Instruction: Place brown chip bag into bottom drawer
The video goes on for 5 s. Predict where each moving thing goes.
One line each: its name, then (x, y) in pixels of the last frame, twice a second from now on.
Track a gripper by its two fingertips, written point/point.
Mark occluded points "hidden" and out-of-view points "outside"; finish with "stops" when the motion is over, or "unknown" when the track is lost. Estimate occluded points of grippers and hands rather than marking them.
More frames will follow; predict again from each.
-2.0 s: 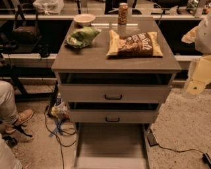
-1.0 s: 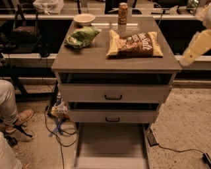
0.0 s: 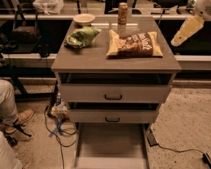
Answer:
brown chip bag: (135, 45) (135, 45) (135, 45) (135, 45) (135, 45) (134, 46) (134, 46) (145, 48) (161, 50) (170, 58) (171, 76)
robot gripper: (173, 44)/(181, 29) (157, 50)/(166, 35) (134, 56)/(143, 40) (127, 56)/(135, 40) (124, 55)/(130, 40) (125, 51)/(129, 42) (129, 47)/(131, 43) (145, 42)/(147, 40) (163, 42)/(164, 40) (172, 49)/(174, 47) (174, 68)/(175, 65)

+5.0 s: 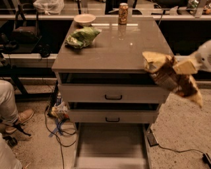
brown chip bag: (171, 76) (169, 102) (167, 110) (158, 120) (137, 140) (126, 156) (123, 158) (113, 154) (103, 150) (97, 148) (96, 152)
robot gripper: (174, 68)/(175, 65) (172, 94)/(173, 91) (170, 105)/(172, 102) (161, 113)/(163, 110) (139, 135)/(141, 133) (126, 153)/(127, 150) (126, 156)/(127, 153) (115, 152)/(116, 149) (104, 148)/(105, 146) (96, 146)/(97, 144) (95, 148)/(96, 145)

